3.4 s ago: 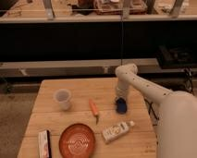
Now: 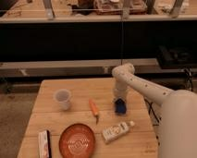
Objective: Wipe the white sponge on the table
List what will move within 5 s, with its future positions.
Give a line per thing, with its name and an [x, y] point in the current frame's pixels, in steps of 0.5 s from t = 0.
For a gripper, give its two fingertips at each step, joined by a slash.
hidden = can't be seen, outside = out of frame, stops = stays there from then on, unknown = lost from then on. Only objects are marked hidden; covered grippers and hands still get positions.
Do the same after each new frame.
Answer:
blue and white sponge: [120, 107] [120, 107] [118, 105] [114, 100] [114, 100] [115, 100] [116, 101] [117, 101] [118, 101] [120, 102] [121, 102]
robot's right gripper: [118, 103]/[116, 103] [119, 103]/[115, 103] [115, 101]/[114, 101] [110, 96]/[109, 96] [114, 92]/[113, 91] [122, 92]/[121, 92] [119, 93]/[117, 93] [119, 95]/[117, 95] [118, 96]/[117, 96] [119, 97]/[117, 97] [119, 98]/[118, 98]

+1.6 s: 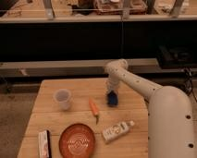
blue and white sponge: [113, 99] [114, 100] [115, 100] [116, 101] [117, 101] [119, 102] [120, 102] [121, 102] stops
robot's right gripper: [110, 96]/[109, 96] [116, 91]/[115, 91] [123, 92]/[121, 92] [119, 94]/[118, 93] [118, 95]/[117, 95] [118, 97]/[117, 97] stops

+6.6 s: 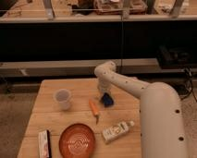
blue and white sponge: [107, 101] [118, 98] [128, 96] [135, 99] [134, 110] [122, 114] [112, 110] [110, 102] [119, 95] [132, 97] [134, 107]
robot's right gripper: [103, 98]/[102, 98] [109, 89]/[108, 89] [121, 87]/[120, 88] [133, 95]/[132, 95] [129, 107]/[128, 107] [117, 110]/[116, 111] [105, 109]/[104, 110] [103, 97]/[102, 98] [112, 91]/[111, 92] [129, 93]/[128, 93] [131, 103]/[130, 103]

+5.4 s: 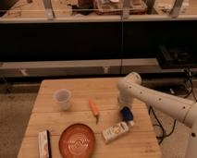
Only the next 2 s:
blue and white sponge: [127, 115] [114, 112] [109, 106] [111, 105] [114, 107]
robot's right gripper: [123, 110]/[121, 110] [108, 110]/[107, 111] [103, 102]/[102, 102] [106, 100]/[105, 101] [110, 104]/[109, 104]

